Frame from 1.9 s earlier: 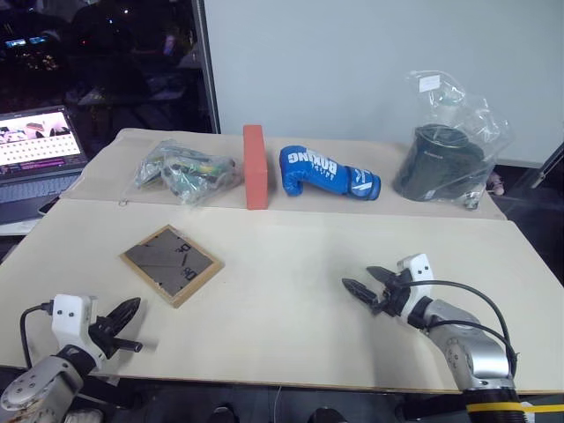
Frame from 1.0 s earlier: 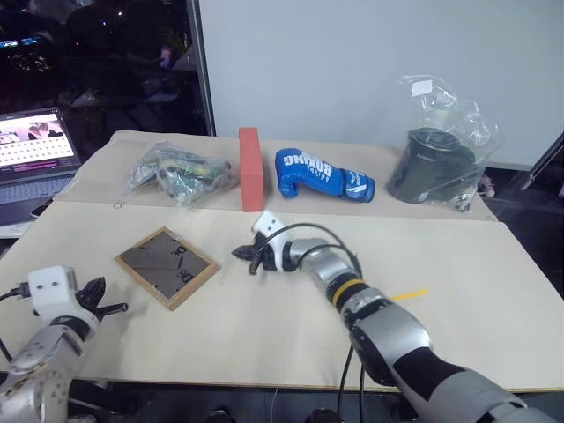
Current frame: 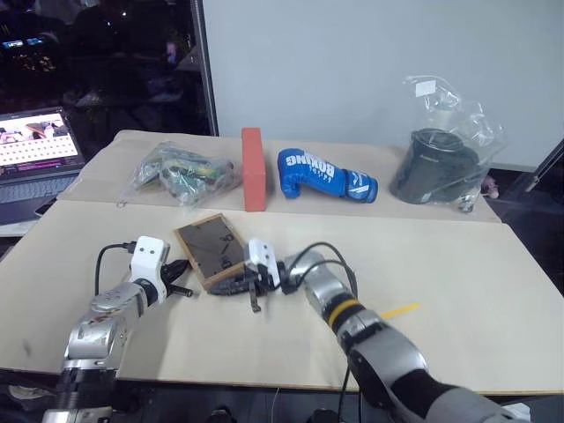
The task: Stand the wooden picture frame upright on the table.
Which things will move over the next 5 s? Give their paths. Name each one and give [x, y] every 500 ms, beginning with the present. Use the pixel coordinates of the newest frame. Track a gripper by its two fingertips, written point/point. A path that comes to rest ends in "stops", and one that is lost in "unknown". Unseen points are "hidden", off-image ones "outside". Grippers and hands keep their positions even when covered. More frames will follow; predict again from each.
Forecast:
wooden picture frame: [214, 250] [221, 248] [242, 249] [247, 262] [264, 264] [284, 263] [300, 263] [294, 262] stops
left gripper: [187, 260]/[189, 263] [147, 232]/[148, 235] [213, 213]/[214, 217] [221, 223]/[221, 226] [233, 242]/[234, 245] [247, 263]/[247, 265] [248, 276]/[248, 278] [251, 249]/[252, 252] [244, 257]/[242, 260] [269, 264]/[258, 274] [293, 268]/[279, 281]
right gripper: [208, 293]/[209, 290] [261, 261]/[262, 258] [282, 246]/[283, 244] [308, 260]/[309, 258] [319, 266]/[320, 265] [327, 271]/[328, 269] [346, 276]/[347, 273] [351, 290]/[356, 278] [343, 282]/[349, 273] [330, 279]/[333, 273] [322, 275]/[323, 270]

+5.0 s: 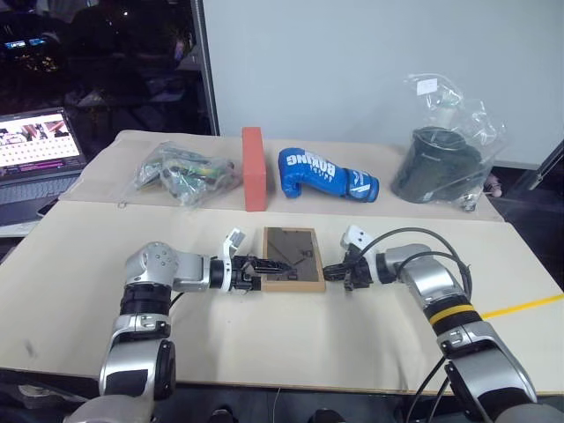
wooden picture frame: [293, 259] [293, 252] [292, 226] [329, 222] [322, 226] [322, 213] [330, 219] [334, 235] [329, 238] [321, 239] [342, 198]
left gripper: [293, 268]/[279, 281] [282, 257]/[276, 263] [278, 237]/[272, 241] [308, 238]/[301, 241] [302, 241]/[295, 245] [302, 227]/[294, 231] [306, 229]/[300, 232] [310, 241]/[304, 246] [304, 250]/[297, 254] [290, 241]/[285, 253] [255, 233]/[243, 220]
right gripper: [322, 275]/[323, 270] [317, 276]/[318, 271] [360, 268]/[368, 257] [339, 235]/[349, 215] [321, 243]/[336, 218] [340, 256]/[350, 227] [375, 249]/[397, 216] [361, 258]/[373, 222] [356, 245]/[361, 222] [353, 243]/[357, 225] [362, 218]/[355, 226]

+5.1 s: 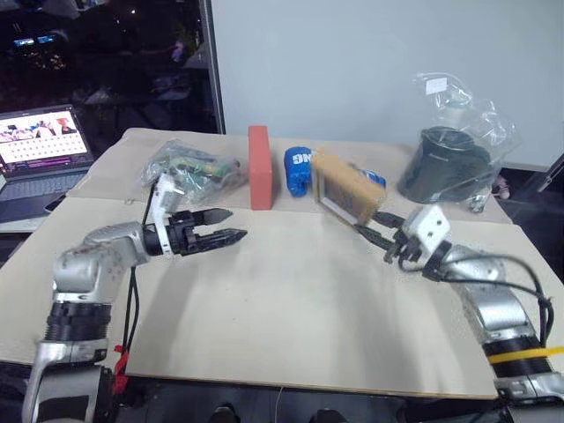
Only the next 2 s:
wooden picture frame: [347, 188] [334, 204] [316, 232] [314, 247] [315, 249]
left gripper: [247, 232]/[233, 212] [245, 229]/[225, 207] [237, 231]/[214, 209] [240, 230]/[217, 207] [244, 238]/[222, 214]
right gripper: [365, 211]/[354, 226] [347, 230]/[339, 236] [330, 254]/[326, 256] [326, 273]/[322, 277] [340, 282]/[333, 289]

